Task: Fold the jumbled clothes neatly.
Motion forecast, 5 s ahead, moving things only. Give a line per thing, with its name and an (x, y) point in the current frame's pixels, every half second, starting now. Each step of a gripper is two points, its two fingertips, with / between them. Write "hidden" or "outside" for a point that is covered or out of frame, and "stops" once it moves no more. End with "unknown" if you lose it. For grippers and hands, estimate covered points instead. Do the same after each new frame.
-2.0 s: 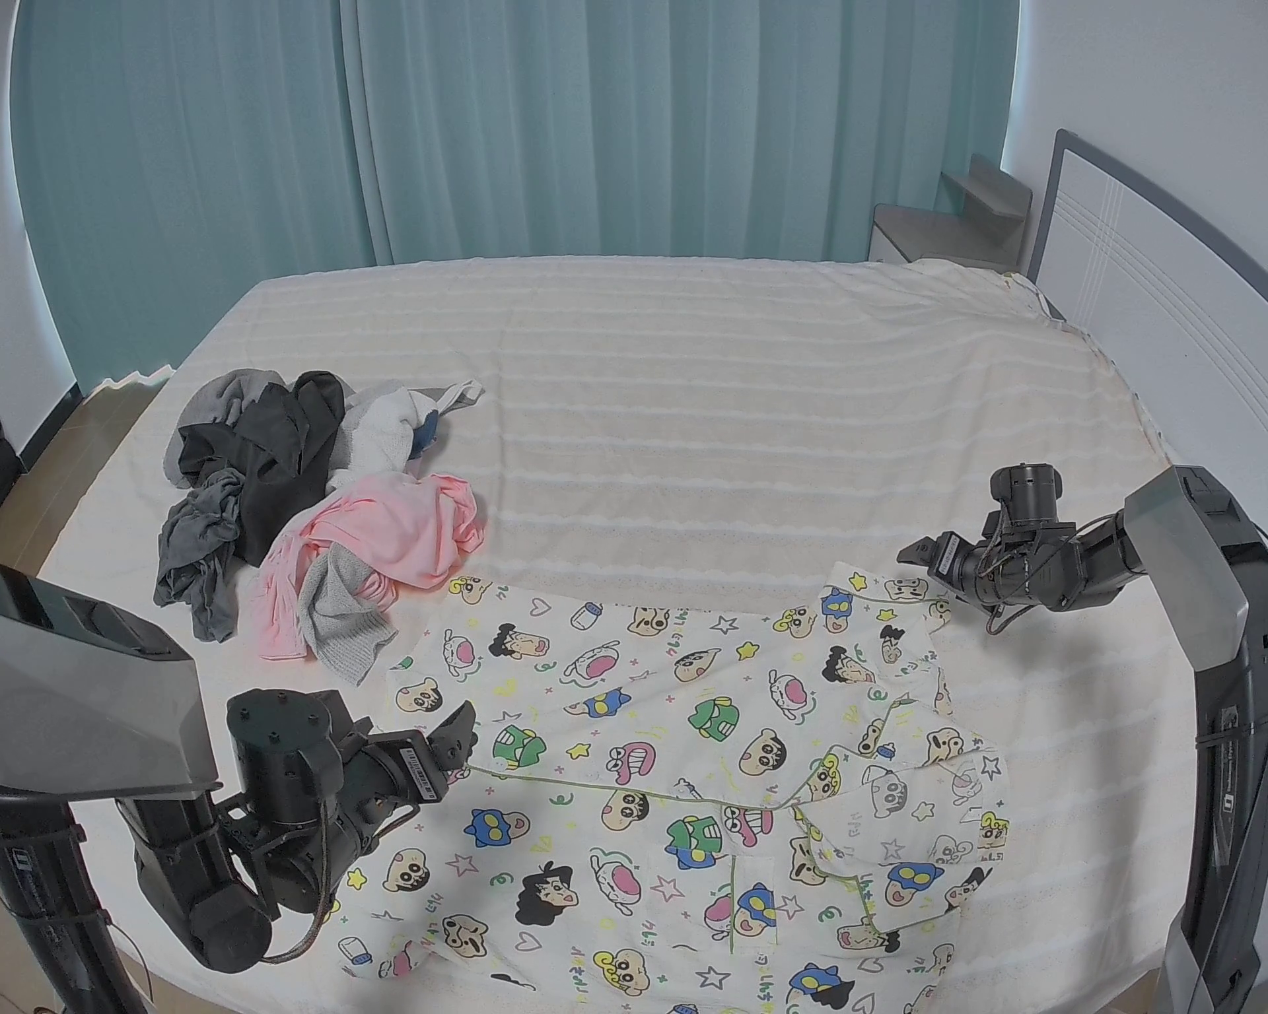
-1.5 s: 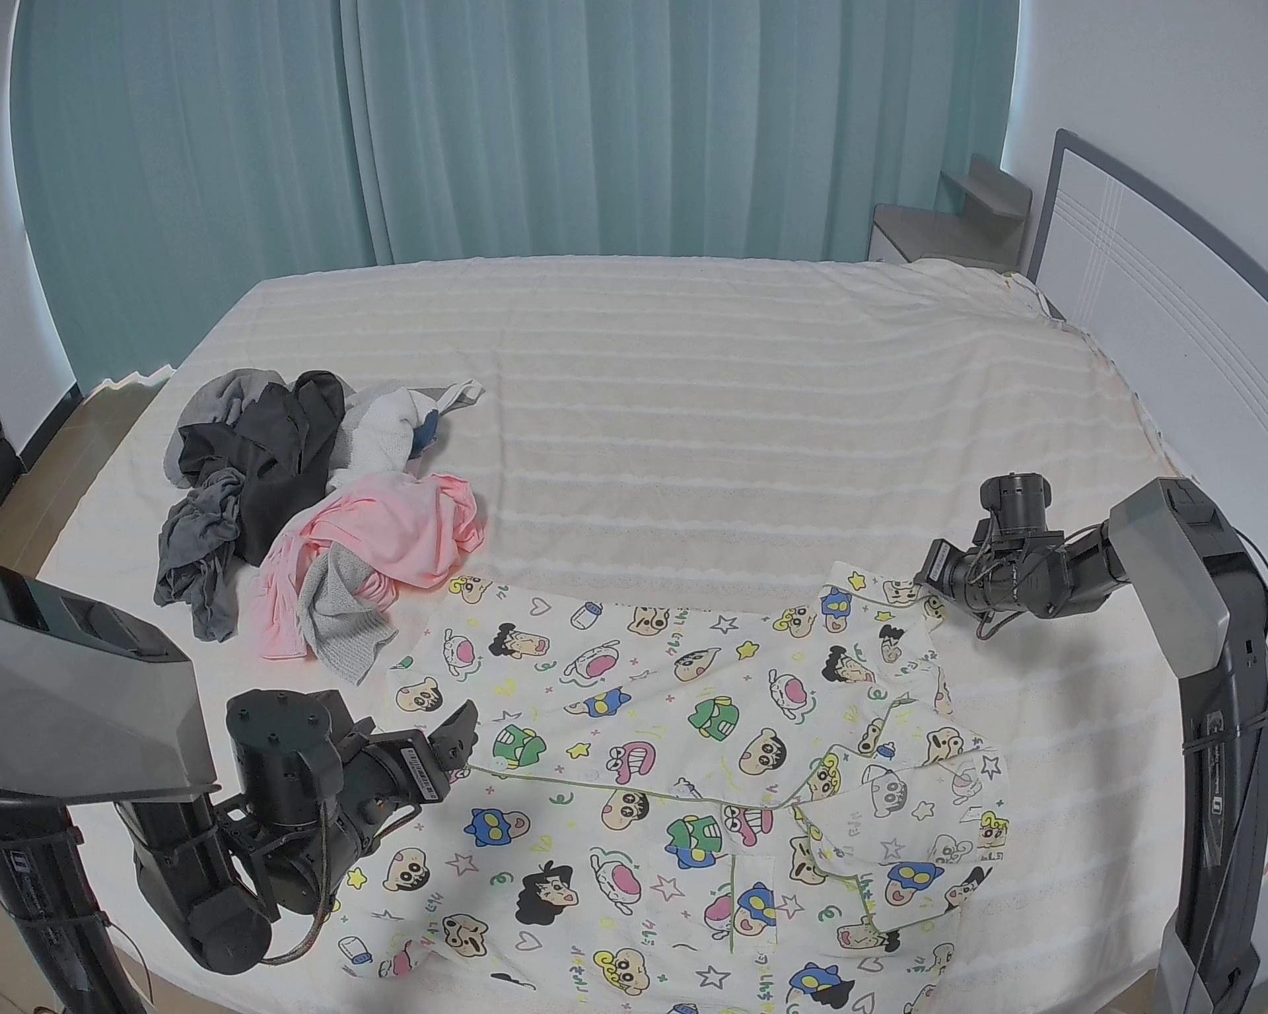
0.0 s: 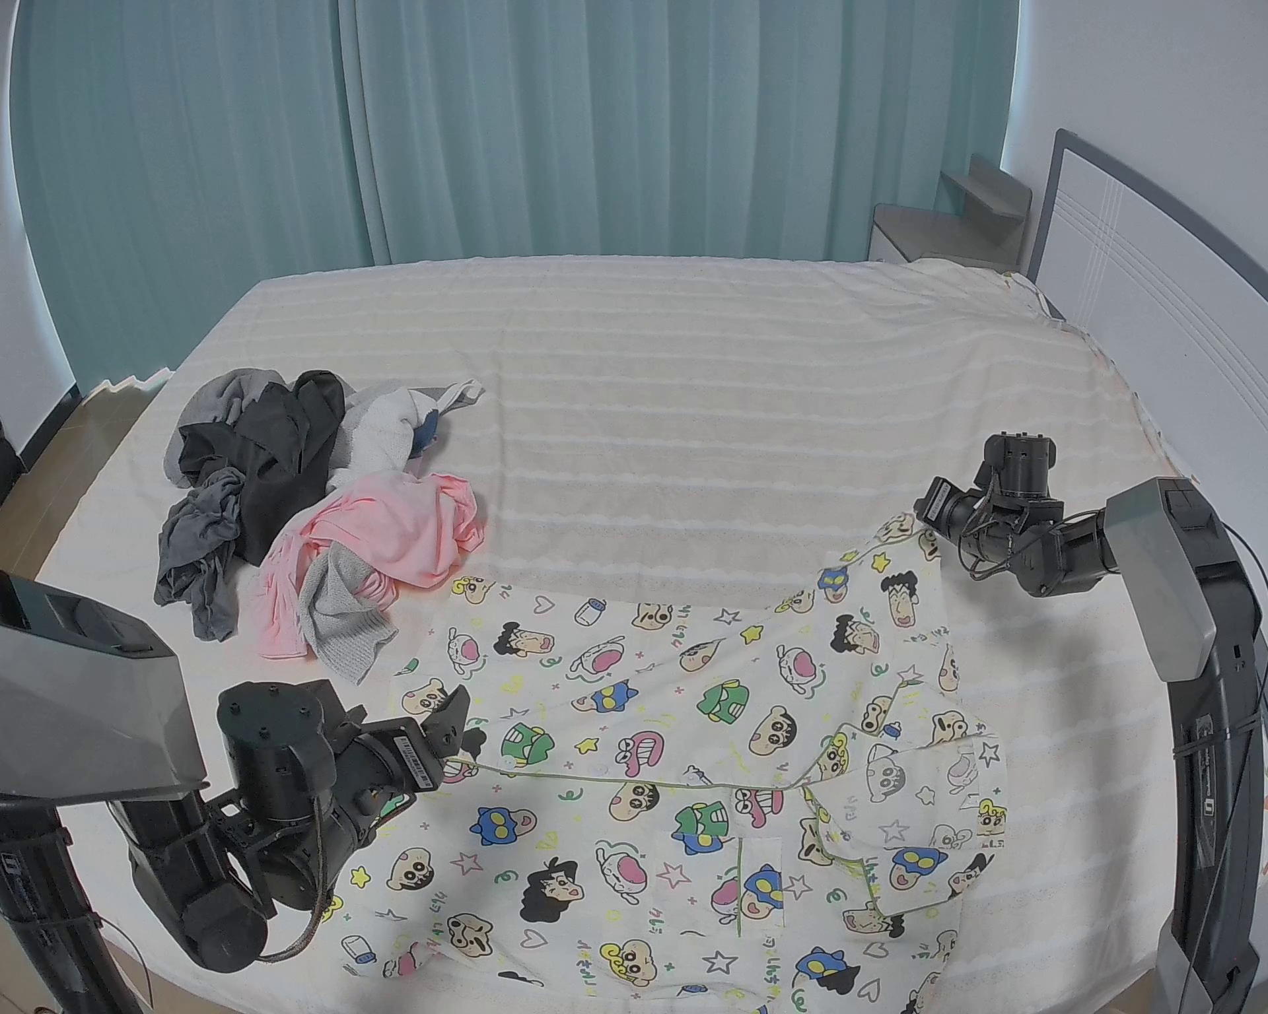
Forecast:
white cartoon-print pajama shirt: (691, 792) (691, 778) (691, 763) (691, 718) (691, 706) stops
robot's left gripper: (360, 710)/(455, 690) (364, 717)/(460, 699) (387, 741)/(484, 724) (420, 839)/(503, 802) (427, 886)/(499, 840) (420, 868)/(484, 815) (411, 842)/(468, 784) (429, 816)/(431, 813) (407, 828)/(410, 826) stops
robot's right gripper: (920, 494)/(928, 501) (914, 519)/(969, 556) (943, 596)/(1002, 634) (985, 682)/(1042, 714) (989, 717)/(1046, 745) (984, 733)/(1041, 758) (971, 745)/(1030, 768) (951, 782)/(1011, 804) (883, 842)/(951, 851) (842, 870)/(912, 872) (847, 857)/(861, 858)

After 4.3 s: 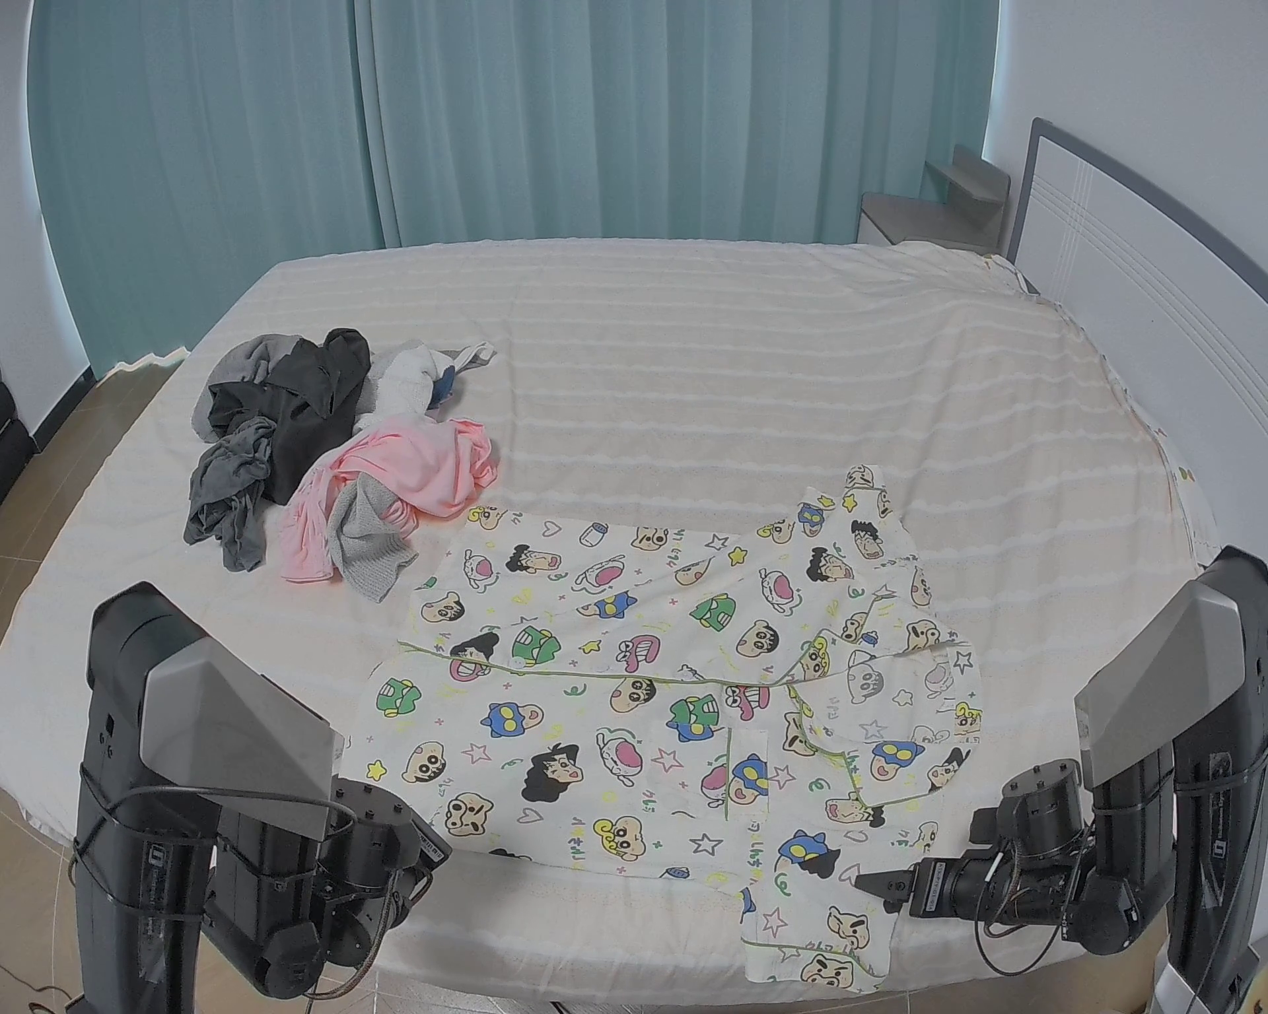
white cartoon-print pajama shirt: (691, 705) (691, 705) (690, 715) (689, 726) (688, 738) (685, 752) (682, 766) (682, 763) (682, 725) (682, 697) (682, 692)
robot's left gripper: (411, 829)/(413, 827) (410, 832)/(413, 830) (410, 840)/(413, 837) (405, 870)/(408, 868) (406, 880)/(409, 877) (408, 914)/(411, 912) (407, 922)/(410, 921) (416, 850)/(419, 848) (423, 777)/(426, 775) (436, 718)/(440, 716) (456, 701)/(459, 699)
robot's right gripper: (860, 869)/(930, 872) (821, 858)/(883, 862) (861, 864)/(864, 865) (873, 879)/(877, 879) (881, 917)/(885, 917) (880, 954)/(883, 954) (869, 973)/(873, 972) (885, 904)/(888, 904) (898, 819)/(901, 820) (901, 756)/(904, 757) (904, 730)/(906, 732)

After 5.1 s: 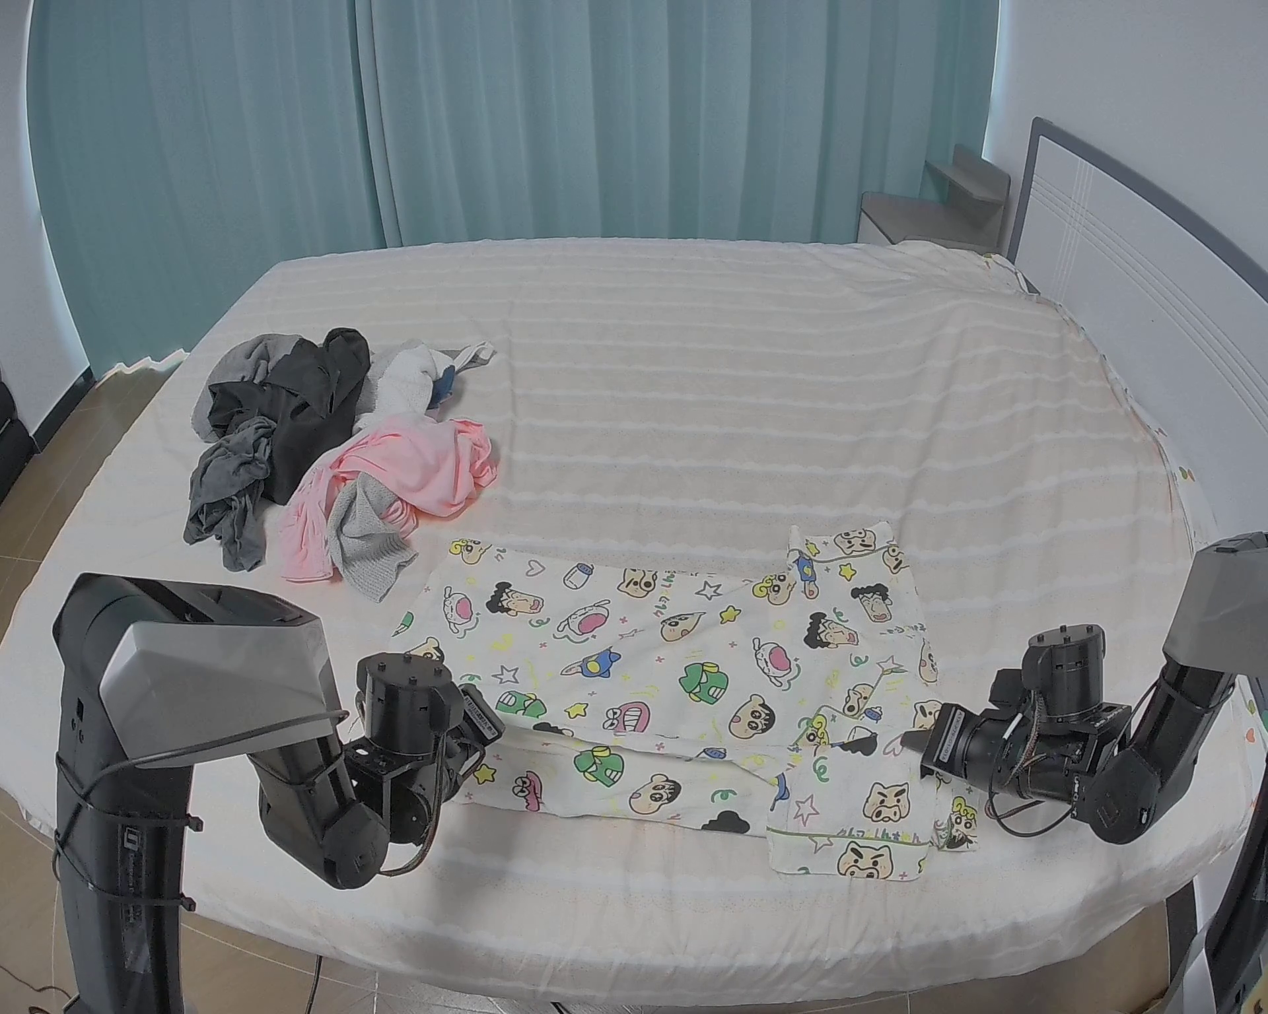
robot's left gripper: (459, 700)/(462, 697) (461, 687)/(464, 685) (444, 696)/(475, 674) (387, 699)/(451, 647) (338, 685)/(395, 622) (311, 715)/(359, 648) (326, 728)/(376, 675) (363, 696)/(438, 691) (378, 719)/(455, 737) (367, 708)/(444, 727) (361, 710)/(435, 730)
robot's right gripper: (904, 727)/(907, 728) (896, 711)/(899, 713) (894, 699)/(897, 701) (872, 673)/(932, 703) (899, 660)/(958, 693) (906, 674)/(965, 703) (929, 711)/(995, 720) (988, 736)/(1050, 740) (1003, 728)/(1061, 732) (999, 740)/(1055, 744) (997, 742)/(1053, 746)

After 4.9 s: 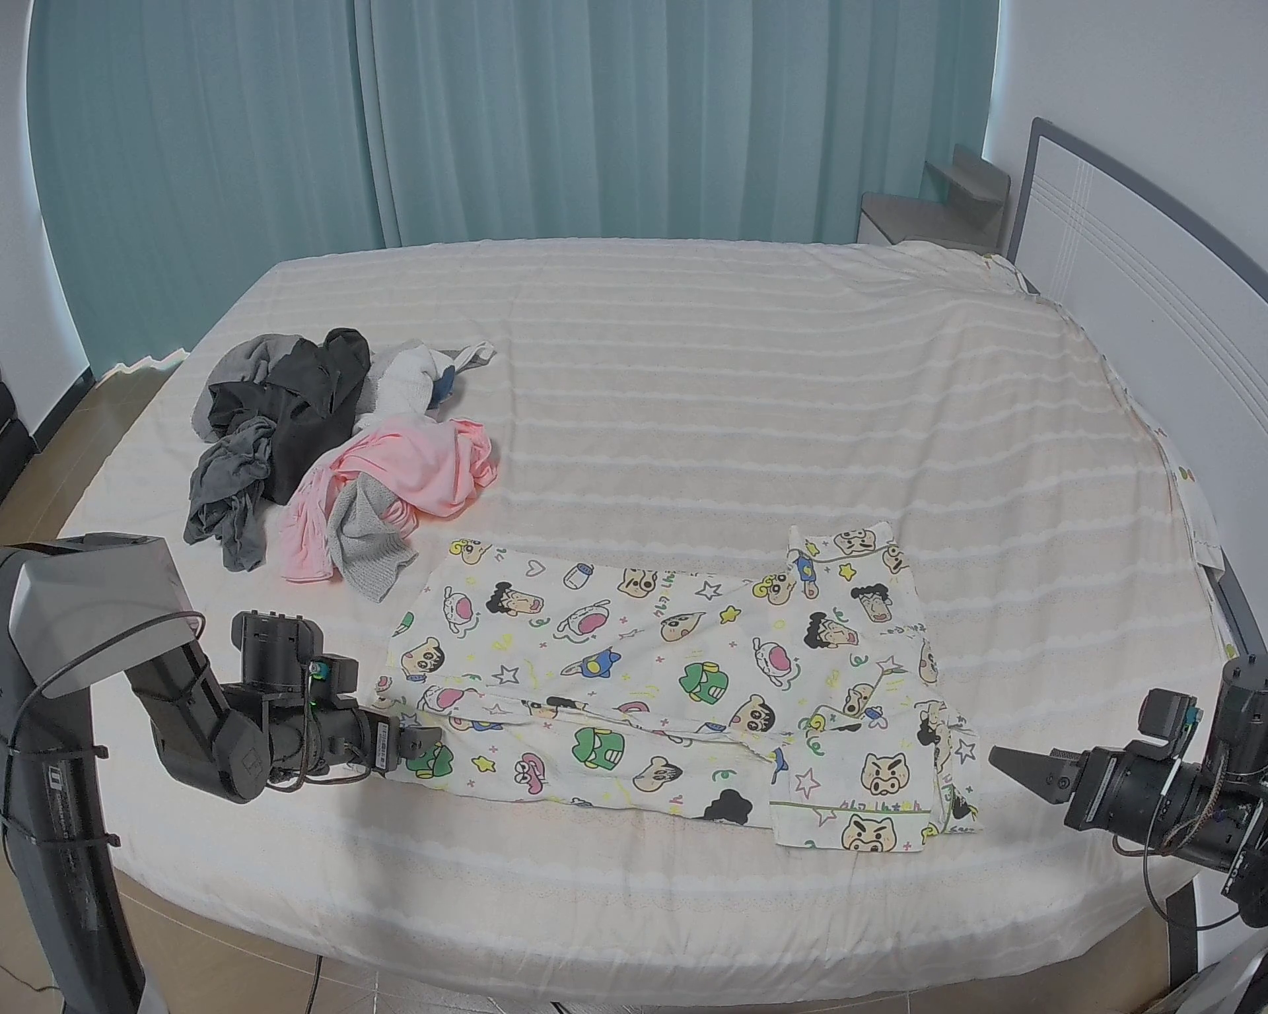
robot's left gripper: (358, 708)/(433, 729) (396, 733)/(407, 736) (388, 746)/(392, 747) (373, 764)/(377, 765) (336, 735)/(412, 755) (325, 720)/(382, 684) (327, 738)/(357, 693) (339, 784)/(367, 737) (340, 788)/(369, 742) (341, 794)/(372, 751) (341, 795)/(372, 752)
robot's right gripper: (998, 741)/(1054, 745) (995, 744)/(1052, 748) (996, 743)/(1053, 747) (996, 743)/(1053, 748) (987, 756)/(1045, 761) (943, 768)/(1004, 769) (881, 760)/(950, 753) (860, 740)/(931, 736) (857, 739)/(917, 737) (901, 721)/(904, 721) (904, 695)/(906, 695)

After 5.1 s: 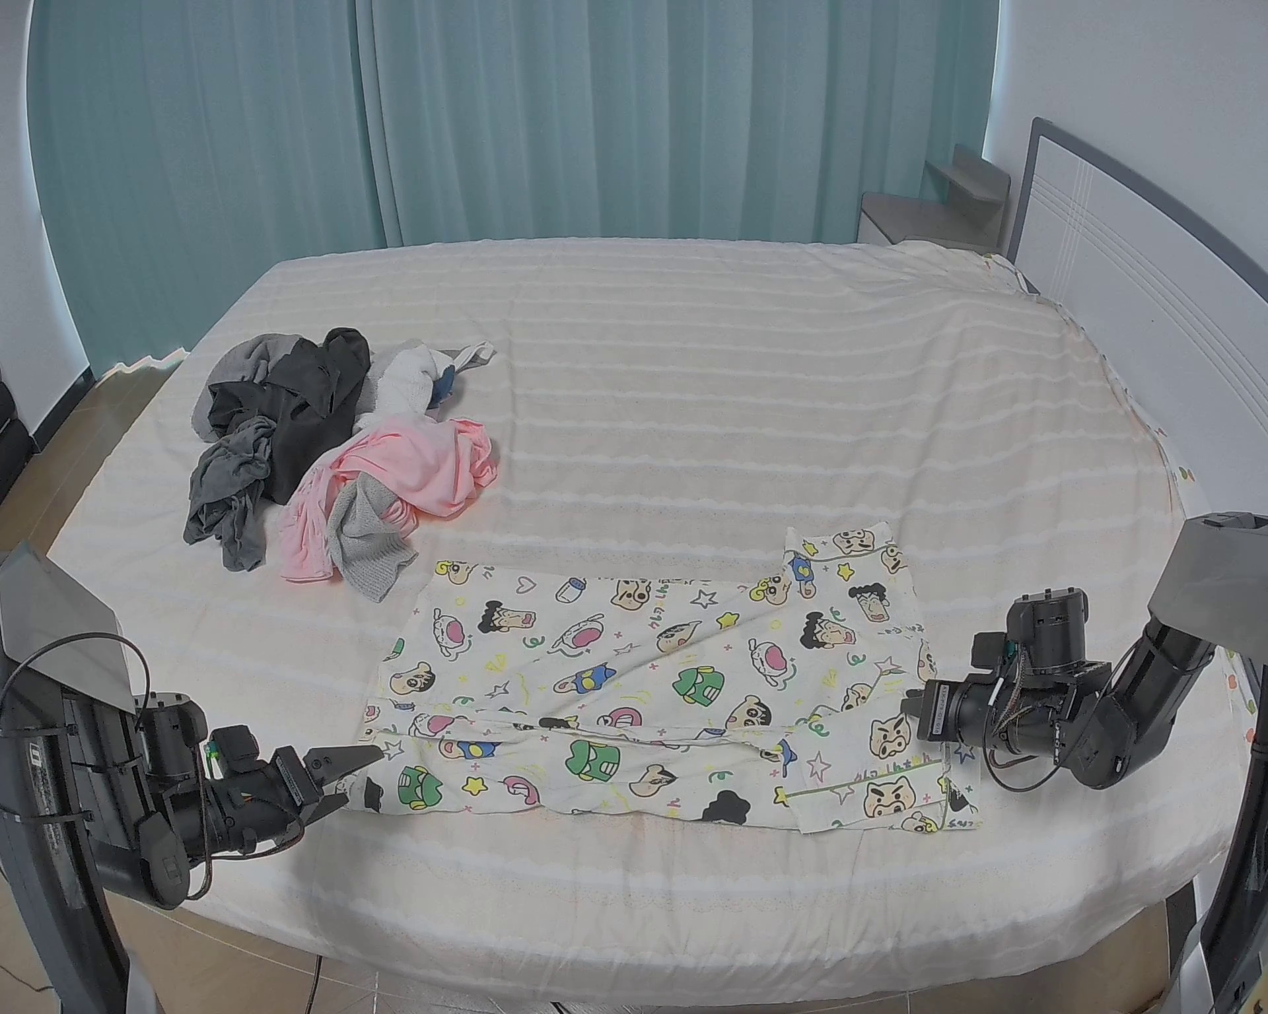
robot's left gripper: (341, 795)/(372, 752) (340, 794)/(373, 752) (374, 773)/(418, 721) (400, 820)/(464, 773) (407, 815)/(463, 767) (420, 774)/(423, 772) (415, 768)/(417, 765) stops
robot's right gripper: (903, 693)/(906, 693) (878, 689)/(935, 697) (911, 664)/(977, 687) (946, 686)/(1010, 705) (948, 720)/(1011, 736) (927, 762)/(986, 790) (901, 826)/(967, 852) (874, 809)/(940, 840) (860, 786)/(923, 823) (856, 769)/(916, 810) (886, 786)/(889, 789)

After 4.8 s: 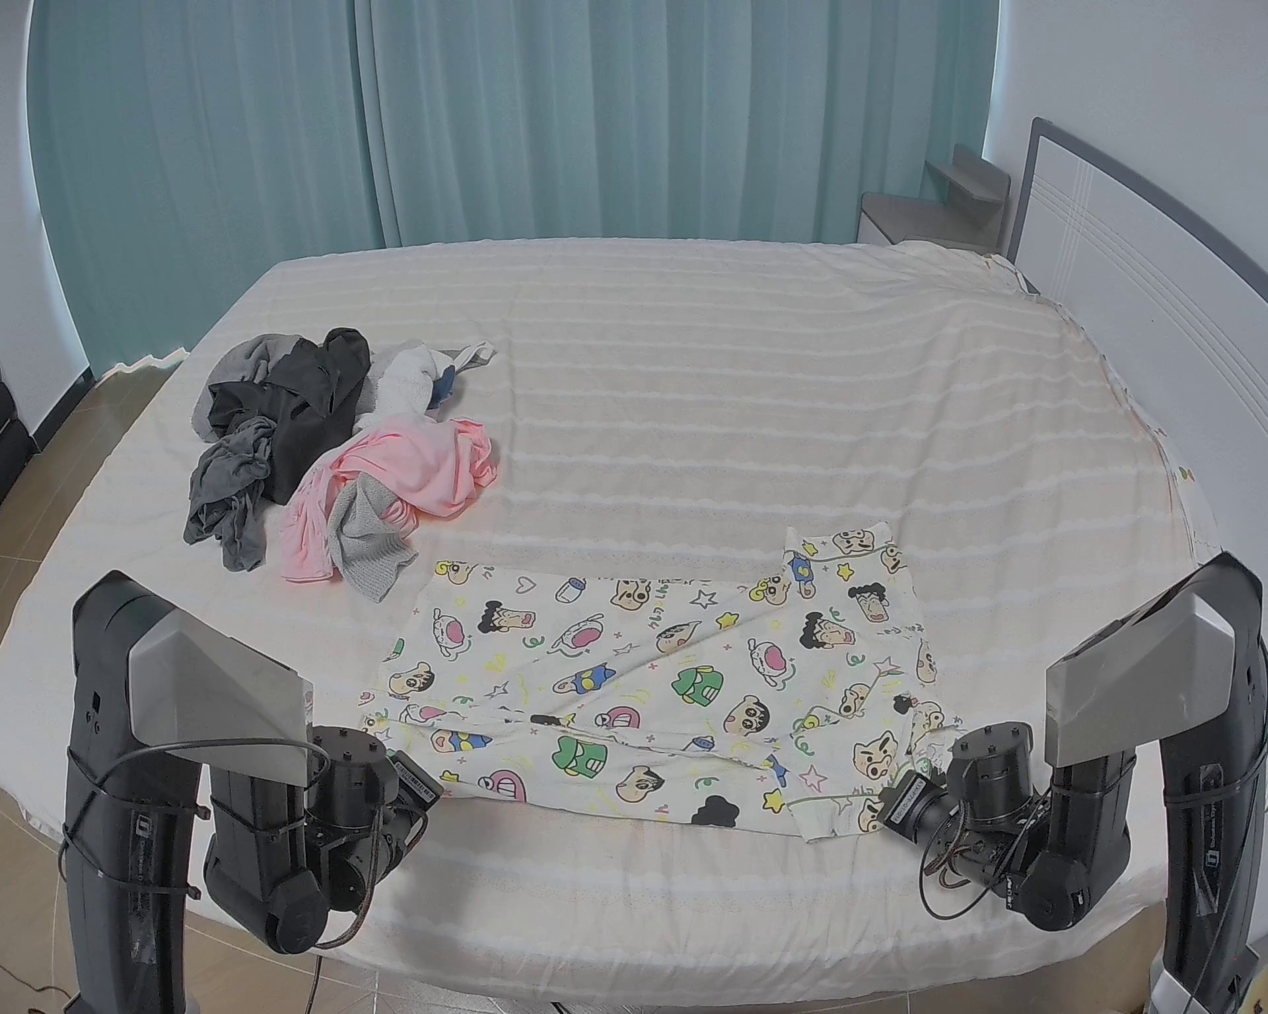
white cartoon-print pajama shirt: (672, 697) (670, 700) (671, 722) (672, 733) (672, 735) (672, 735) (671, 743) (670, 785) (670, 816) stops
robot's left gripper: (409, 772)/(411, 770) (406, 783)/(408, 781) (391, 811)/(394, 809) (382, 832)/(385, 830) (380, 836)/(384, 832) (328, 828)/(386, 772) (286, 746)/(345, 687) (298, 698)/(361, 643) (346, 669)/(420, 635) (387, 593)/(462, 579) (411, 630)/(480, 636)
robot's right gripper: (884, 782)/(895, 789) (886, 796)/(890, 798) (908, 835)/(912, 837) (911, 856)/(915, 858) (889, 856)/(924, 868) (881, 828)/(954, 853) (916, 796)/(990, 821) (952, 719)/(1022, 748) (948, 706)/(1021, 731) (955, 705)/(1029, 724) (957, 739)/(1032, 750)

